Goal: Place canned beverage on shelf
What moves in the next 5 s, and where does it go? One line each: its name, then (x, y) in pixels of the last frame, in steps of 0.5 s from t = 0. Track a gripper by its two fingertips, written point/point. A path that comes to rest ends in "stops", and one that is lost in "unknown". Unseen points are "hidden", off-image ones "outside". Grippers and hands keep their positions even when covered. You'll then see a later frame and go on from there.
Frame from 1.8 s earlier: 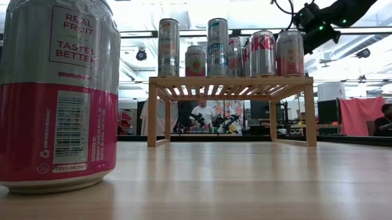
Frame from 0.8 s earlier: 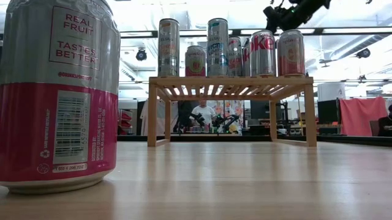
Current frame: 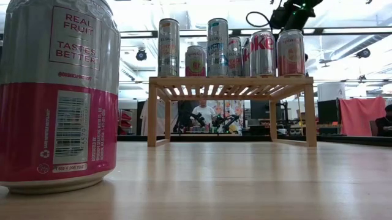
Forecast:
robot's right gripper: (272, 71)/(272, 71) (265, 69)/(265, 69) (258, 68)/(258, 68) (255, 66)/(255, 66) (260, 66)/(260, 66) (258, 66)/(258, 66) (257, 62)/(257, 62) (260, 59)/(260, 59) (249, 52)/(249, 52) (246, 53)/(246, 53) (249, 56)/(249, 56)

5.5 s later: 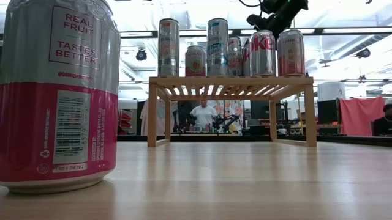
robot's right gripper: (253, 57)/(253, 57) (256, 56)/(256, 56) (265, 43)/(265, 43) (264, 50)/(264, 50) (262, 51)/(262, 51) (260, 55)/(260, 56) (257, 56)/(257, 56) (247, 49)/(247, 49) (245, 57)/(245, 57) (248, 60)/(248, 60) (251, 54)/(251, 54)

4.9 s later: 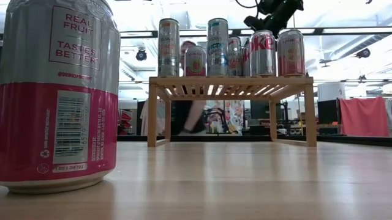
robot's right gripper: (251, 57)/(251, 57) (260, 60)/(260, 60) (263, 59)/(263, 59) (258, 56)/(258, 56) (250, 51)/(250, 51) (247, 58)/(247, 58) (250, 58)/(251, 58) (258, 54)/(258, 54) (258, 46)/(258, 46) (236, 15)/(236, 15) outside

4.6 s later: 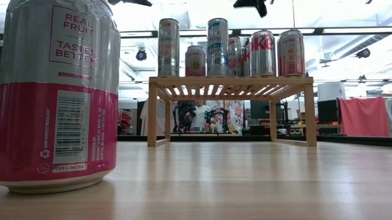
robot's right gripper: (236, 9)/(236, 9) outside outside outside outside outside outside outside outside outside outside

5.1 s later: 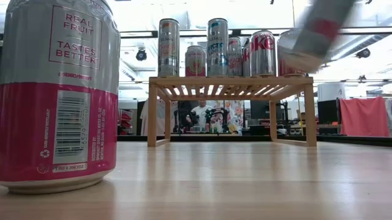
slim silver and red can: (322, 23) (192, 2) (149, 0) (144, 0) (139, 0) hidden hidden hidden hidden hidden hidden
robot's right gripper: outside/(350, 2) outside outside outside outside outside outside outside outside outside outside

